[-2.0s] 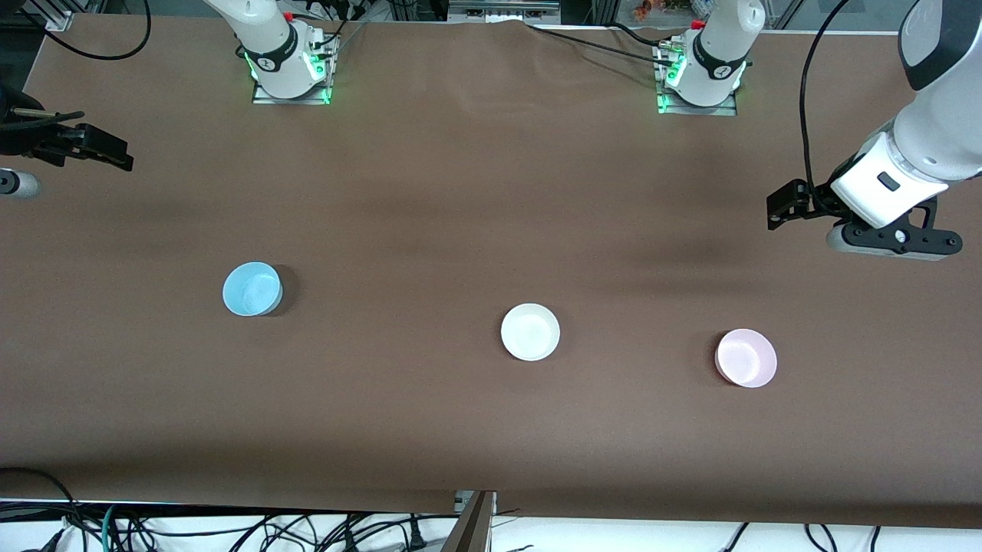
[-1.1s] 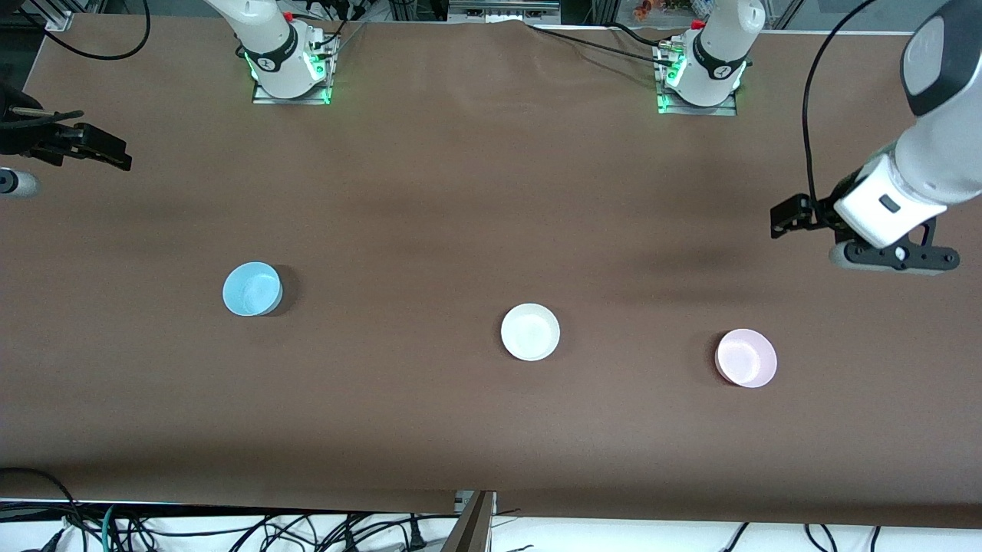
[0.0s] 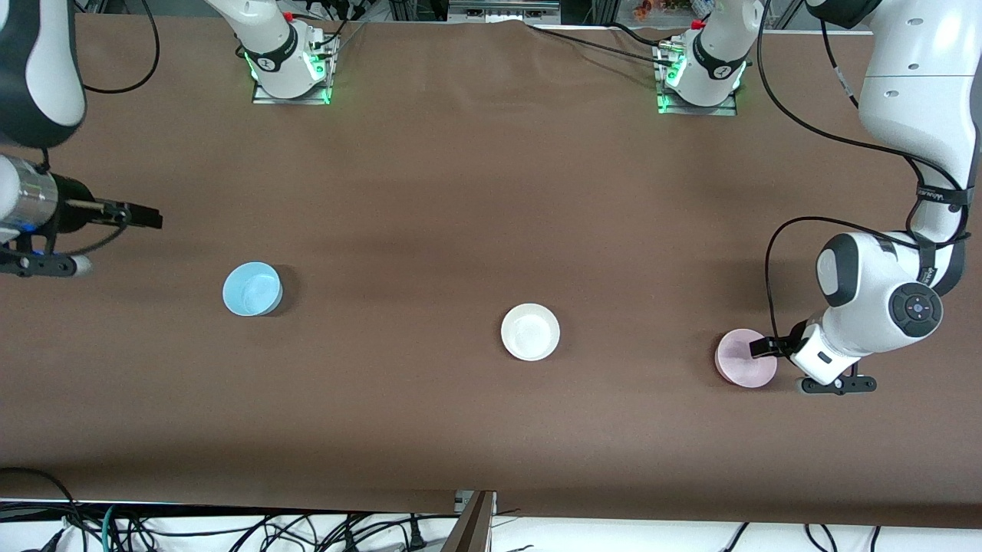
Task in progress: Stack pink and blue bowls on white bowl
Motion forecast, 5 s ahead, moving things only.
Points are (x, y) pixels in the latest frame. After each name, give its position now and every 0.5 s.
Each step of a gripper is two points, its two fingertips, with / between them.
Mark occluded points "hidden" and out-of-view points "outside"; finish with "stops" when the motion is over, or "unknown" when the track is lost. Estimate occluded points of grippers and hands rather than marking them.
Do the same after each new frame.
blue bowl: (252, 288) (252, 288) (252, 288) (252, 288) (252, 288) (252, 288) (252, 288) (252, 289) (253, 292) (260, 292) (278, 290)
pink bowl: (746, 357) (746, 357) (745, 356) (735, 354) (693, 355) (617, 338) (561, 318) (534, 309) (533, 322) stops
robot's left gripper: (754, 354)/(797, 352) (749, 351)/(786, 349) (761, 351)/(770, 351) (762, 356)/(764, 355) (713, 353)/(714, 352) (633, 331)/(635, 330) (573, 303)/(574, 302) (552, 295)/(553, 294) (553, 310)/(554, 309) stops
robot's right gripper: (101, 218)/(156, 223) (153, 278)/(201, 282) (179, 290)/(219, 292) (193, 290)/(229, 289) (201, 289)/(233, 287) (209, 295)/(239, 292) (218, 295)/(238, 293) (228, 295)/(234, 294) (232, 296)/(233, 296) (237, 296)/(238, 296) (257, 295)/(258, 295)

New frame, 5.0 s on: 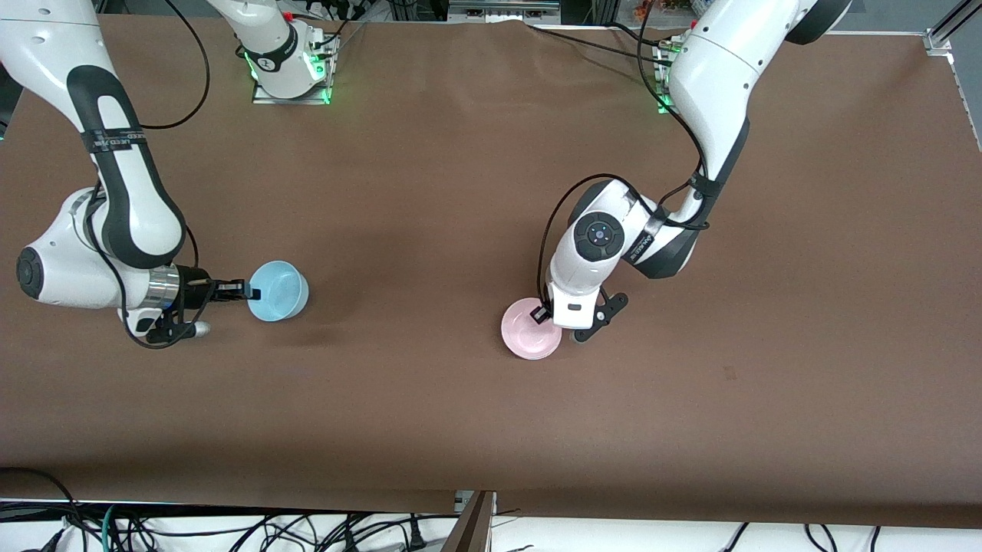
blue bowl: (278, 290) (300, 291) (340, 290) (400, 298) (443, 305) (480, 311) (517, 317) (524, 326) stops
robot's left gripper: (547, 313)/(549, 312) (539, 327)/(562, 307) (572, 323)/(602, 299) (658, 303)/(702, 285) (720, 281)/(776, 279) (773, 277)/(829, 280) (766, 270)/(821, 274) stops
robot's right gripper: (256, 295)/(257, 295) (278, 294)/(279, 294) (318, 289)/(319, 289) (380, 294)/(381, 294) (447, 292)/(448, 293) (478, 306)/(479, 306) (492, 313)/(493, 313) (500, 323)/(501, 323) (504, 321)/(505, 321) stops

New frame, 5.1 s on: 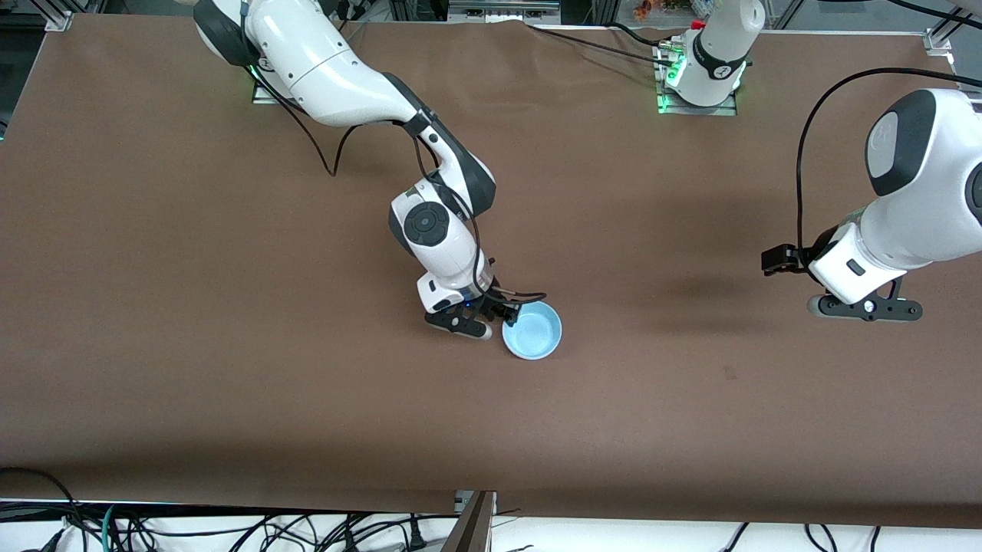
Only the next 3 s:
robot's left gripper: (767, 270)/(822, 273) (767, 273)/(823, 276) (762, 277)/(817, 281) (759, 292)/(815, 297) stops
robot's right gripper: (492, 319)/(510, 323) (399, 309)/(444, 316) (257, 285)/(312, 282) (121, 227)/(181, 227) (47, 171)/(113, 177) (72, 166)/(138, 169) unknown

